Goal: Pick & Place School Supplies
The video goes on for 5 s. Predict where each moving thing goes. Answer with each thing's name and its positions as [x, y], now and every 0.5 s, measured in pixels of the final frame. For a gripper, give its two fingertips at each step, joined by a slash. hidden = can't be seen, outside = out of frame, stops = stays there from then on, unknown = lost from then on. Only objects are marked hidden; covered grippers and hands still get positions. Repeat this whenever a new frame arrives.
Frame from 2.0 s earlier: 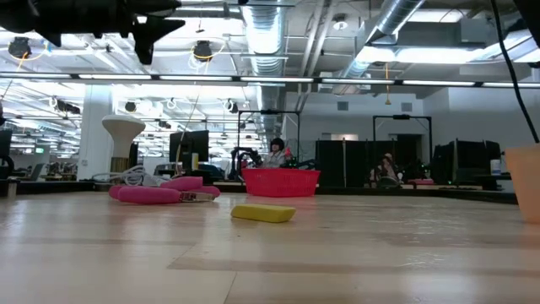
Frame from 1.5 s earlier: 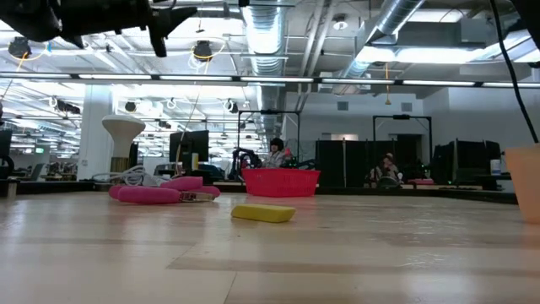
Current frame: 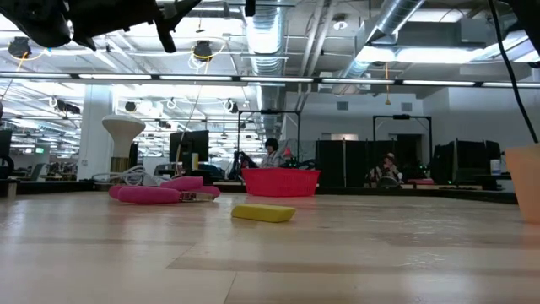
yellow eraser: hidden hidden hidden hidden hidden hidden [203, 33] [140, 45] hidden hidden hidden
robot's left gripper: outside outside outside outside outside outside [206, 38]/[205, 35] [140, 56]/[138, 52] outside outside outside

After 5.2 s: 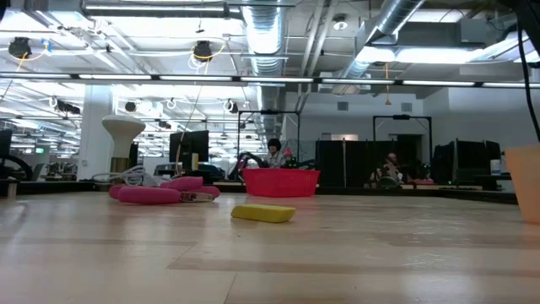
yellow eraser: [263, 213] [263, 213] [263, 213] [263, 213] [263, 213] [263, 213] [263, 213] [263, 213] [263, 213] [261, 211] [252, 208]
robot's left gripper: outside outside [221, 38]/[221, 27] [306, 74]/[306, 74] [302, 130]/[302, 130] [268, 164]/[268, 164] [250, 182]/[250, 182] [264, 172]/[264, 172] [273, 187]/[273, 187] [250, 209]/[250, 209] [225, 229]/[225, 229]

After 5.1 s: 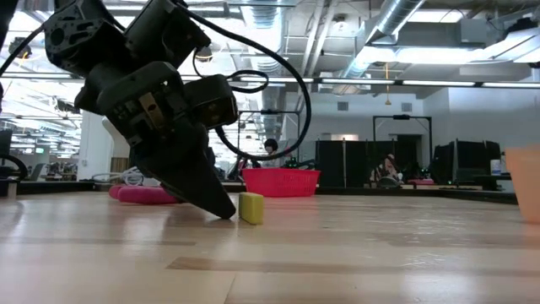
yellow eraser: [251, 208] [251, 208] [251, 208] [251, 208] [251, 208] [251, 208] [251, 208] [248, 204] [204, 116] hidden hidden
robot's left gripper: [221, 231]/[221, 231] [203, 214]/[203, 214] [242, 75]/[238, 68] [269, 125]/[246, 119] [252, 147]/[216, 140] [262, 175]/[229, 173] [264, 197]/[228, 196] [259, 232]/[241, 232] [241, 130]/[238, 128] outside outside

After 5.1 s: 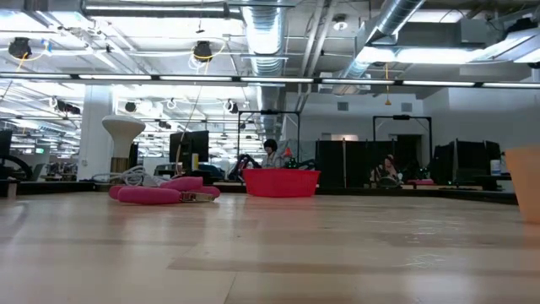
pink-handled hole punch: [186, 187] [186, 187] [186, 187] [186, 187] [186, 187] [186, 187] [186, 187] [186, 187] [186, 187] [178, 182] [189, 124]
robot's left gripper: outside outside outside outside [172, 2]/outside [108, 33]/[105, 14] [102, 31]/[98, 12] [102, 30]/[98, 11] stops
robot's right gripper: outside outside outside outside [243, 46]/[241, 59] [219, 84]/[225, 96] [194, 133]/[204, 144] [197, 163]/[208, 173] [197, 189]/[209, 197] [202, 197]/[203, 199] [183, 127]/[183, 129]

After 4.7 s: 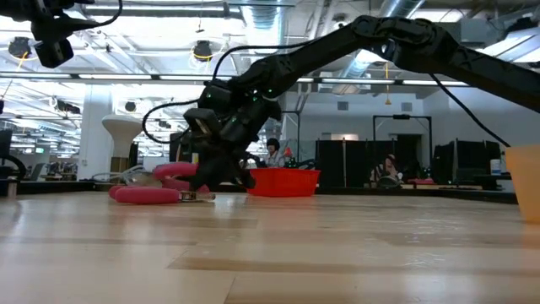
pink-handled hole punch: [173, 178] [199, 89] [276, 114] [303, 124] [303, 146] [295, 163] [287, 171] hidden hidden hidden hidden
robot's left gripper: [100, 27]/[95, 7] [100, 27]/[95, 7] [103, 27]/[99, 7] [109, 31]/[107, 13] [121, 39]/[120, 22] [129, 21]/[127, 2] [130, 19]/outside [129, 17]/outside [129, 16]/outside [113, 92]/[112, 81] [122, 166]/[122, 161]
robot's right gripper: [193, 190]/[195, 192] [208, 105]/[209, 107] [290, 120]/[290, 121] [311, 131]/[311, 131] [302, 145]/[302, 145] [296, 170]/[295, 170] [285, 168]/[285, 168] [283, 168]/[281, 166] [282, 124]/[281, 123] [241, 73]/[242, 77] [250, 28]/[252, 35]

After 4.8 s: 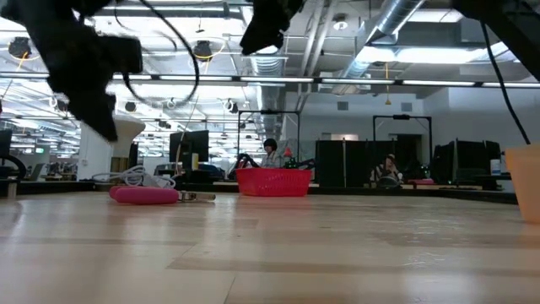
pink-handled hole punch: [157, 195] [157, 195] [157, 195] [157, 195] [159, 193] [171, 177] [224, 127] [260, 131] [265, 160] [267, 164] hidden
robot's left gripper: [117, 137]/[115, 129] [133, 180]/[135, 178] [130, 179]/[134, 175] [138, 179]/[141, 176] [137, 207]/[139, 206] [152, 193]/[153, 192] [209, 139]/[211, 138] [257, 137]/[258, 136] [260, 165]/[261, 164] [258, 170]/[259, 170] [260, 168]/[266, 166]
robot's right gripper: [241, 48]/[242, 55] outside/[269, 3] outside outside/[277, 1] outside/[277, 2] outside/[277, 2] outside stops

